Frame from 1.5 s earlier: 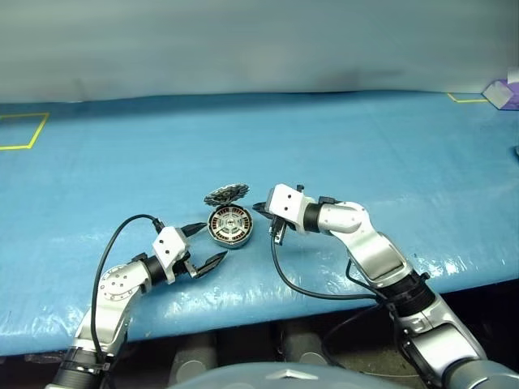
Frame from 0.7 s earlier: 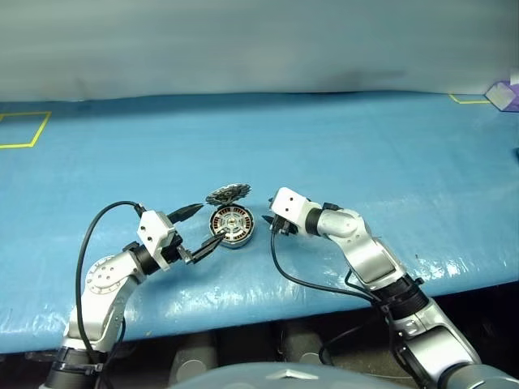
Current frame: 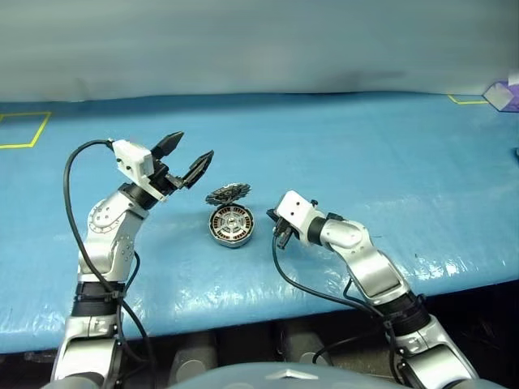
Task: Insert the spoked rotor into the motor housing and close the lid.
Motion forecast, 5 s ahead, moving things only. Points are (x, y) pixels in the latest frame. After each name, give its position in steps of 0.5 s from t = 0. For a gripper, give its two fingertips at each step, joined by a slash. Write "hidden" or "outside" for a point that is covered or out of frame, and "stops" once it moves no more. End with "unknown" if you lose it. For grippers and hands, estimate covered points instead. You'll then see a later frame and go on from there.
left gripper: (183, 131)/(213, 151) (209, 153)/(225, 165) (234, 175)/(238, 179) (247, 208)/(247, 211) (251, 225)/(251, 228) (244, 217)/(245, 220) (228, 210)/(229, 213) (215, 217)/(217, 220) (212, 207)/(214, 210) (210, 206)/(212, 208) (212, 210)/(213, 213)
right gripper: (267, 212)/(270, 210) (268, 216)/(272, 213) (270, 219)/(273, 217) (275, 218)/(278, 215) (276, 211)/(279, 209) (264, 203)/(268, 200) (238, 208)/(249, 194) (220, 221)/(240, 197) (221, 224)/(238, 202) (219, 224)/(235, 204) (216, 224)/(233, 204)

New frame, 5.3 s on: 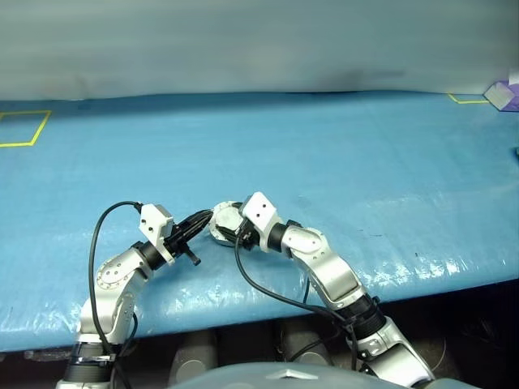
right gripper: (216, 225)/(232, 204) (215, 226)/(230, 205) (213, 228)/(229, 205) (215, 226)/(230, 204) (217, 226)/(231, 204) (219, 225)/(234, 202) (221, 223)/(239, 199) (223, 221)/(244, 195) (231, 217)/(245, 206) (242, 227)/(246, 235) (245, 226)/(247, 233)

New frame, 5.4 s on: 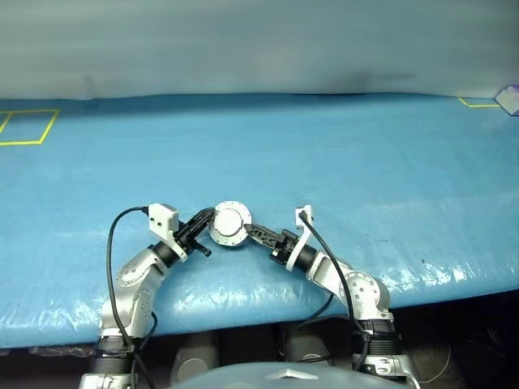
round silver motor housing with hinged lid: (230, 224) (247, 209) (234, 191) (223, 189) (219, 193) (205, 189) (167, 172) (144, 179) (143, 182) stops
left gripper: (212, 207)/(216, 210) (187, 194)/(200, 192) (215, 194)/(217, 201) (224, 187)/(222, 202) (221, 183)/(219, 199) (206, 179)/(205, 192) (167, 162)/(168, 175) (145, 167)/(149, 180) (82, 169)/(92, 186) (141, 188)/(158, 209) (217, 207)/(238, 232)
right gripper: (244, 224)/(246, 232) (262, 207)/(263, 214) (252, 189)/(253, 198) (242, 186)/(244, 196) (237, 189)/(241, 198) (237, 192)/(241, 202) (238, 202)/(241, 208) (240, 204)/(242, 209) (240, 206)/(254, 207) (249, 213)/(268, 201) (257, 220)/(277, 198)

